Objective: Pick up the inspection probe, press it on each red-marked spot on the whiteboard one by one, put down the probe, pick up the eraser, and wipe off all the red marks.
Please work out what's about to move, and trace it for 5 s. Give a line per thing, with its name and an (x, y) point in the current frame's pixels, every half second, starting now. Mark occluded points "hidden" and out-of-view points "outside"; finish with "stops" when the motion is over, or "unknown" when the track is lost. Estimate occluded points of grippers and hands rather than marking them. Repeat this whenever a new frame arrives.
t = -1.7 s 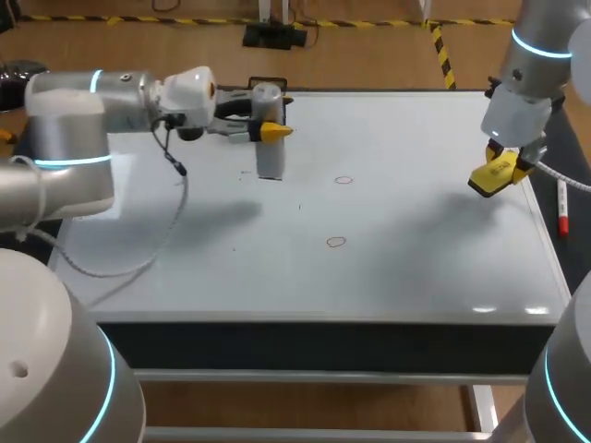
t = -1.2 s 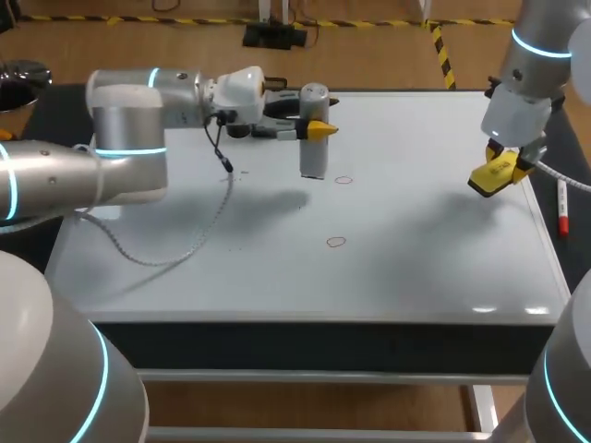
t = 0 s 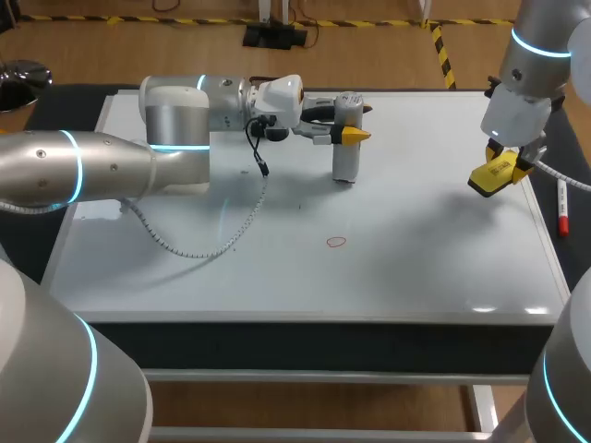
grey cylindrical inspection probe: (347, 137) (344, 132) (341, 128) (325, 122) (261, 120) (208, 135) (186, 146) stops
yellow whiteboard eraser: (496, 173) (496, 173) (496, 173) (496, 173) (496, 173) (496, 173) (476, 172) (425, 172) (374, 172) (342, 176) (328, 182)
robot's left gripper: (364, 119) (363, 122) (364, 122) (344, 101) (272, 97) (213, 116) (194, 125) stops
robot's right gripper: (505, 171) (505, 171) (505, 171) (505, 171) (505, 171) (505, 171) (505, 171) (449, 165) (377, 166) (332, 165) (328, 174)

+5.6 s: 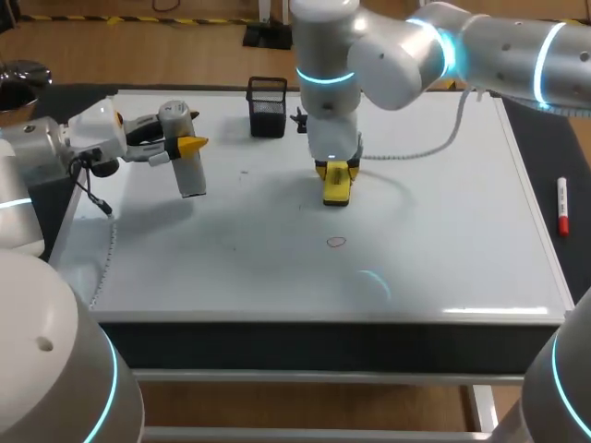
yellow whiteboard eraser: (337, 183) (363, 181) (372, 171) (334, 172) (324, 178) (331, 182) (350, 181) (379, 175) (418, 159) (444, 151) (451, 151)
robot's right gripper: (340, 175) (371, 175) (380, 166) (331, 161) (323, 171) (331, 174) (352, 174) (382, 170) (427, 147) (452, 147) (457, 147)

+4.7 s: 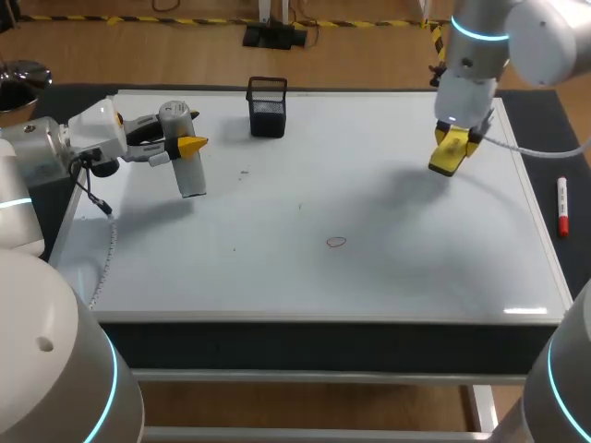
grey cylindrical inspection probe: (183, 149) (199, 151) (263, 176) (298, 189) (314, 194) (330, 198) (336, 200) (333, 196) (293, 165) (237, 142) (200, 142)
robot's left gripper: (194, 125) (209, 129) (281, 161) (329, 180) (351, 186) (353, 187) (353, 186) (351, 184) (312, 145) (247, 118) (207, 123)

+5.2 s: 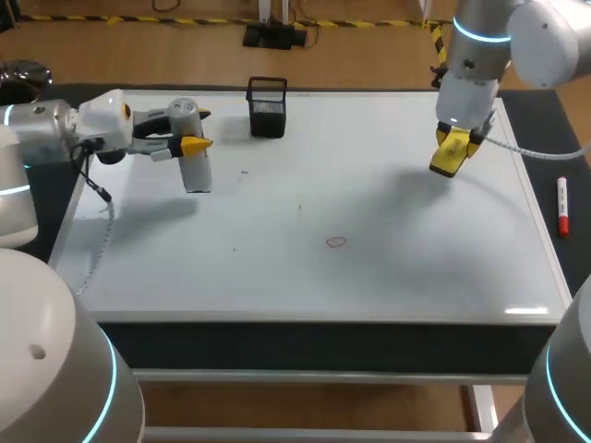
yellow whiteboard eraser: (452, 151) (439, 158) (375, 205) (334, 232) (319, 240) (324, 240) (339, 229) (361, 210) (383, 191) (389, 172) (386, 153)
robot's right gripper: (457, 148) (443, 154) (375, 196) (334, 219) (318, 229) (321, 231) (344, 229) (363, 230) (380, 196) (396, 170) (396, 162)

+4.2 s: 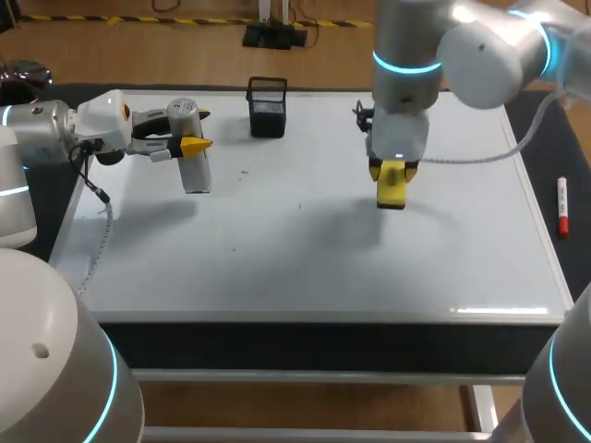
yellow whiteboard eraser: (392, 184) (388, 165) (384, 146) (380, 126) (377, 126) (374, 126) stops
robot's right gripper: (393, 177) (396, 170) (393, 144) (380, 120) (372, 113) (371, 119) (374, 120) (397, 101) (433, 79) (462, 56) (463, 55)

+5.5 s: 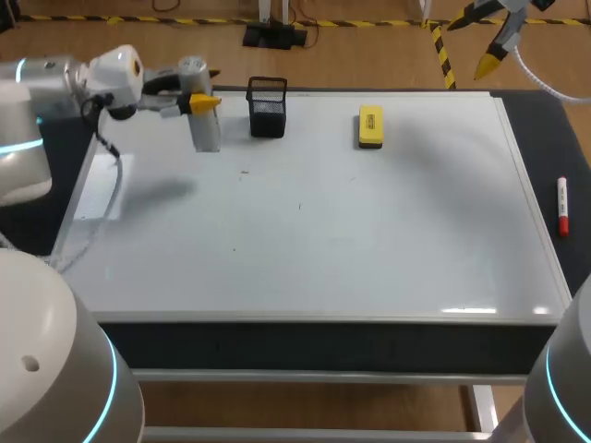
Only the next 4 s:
grey cylindrical inspection probe: (200, 104) (232, 48) (256, 34) (263, 51) (267, 65) (268, 78) (266, 86) stops
robot's left gripper: (211, 85) (245, 28) (269, 16) (276, 30) (280, 45) (280, 58) (278, 66) (281, 72) (282, 71)

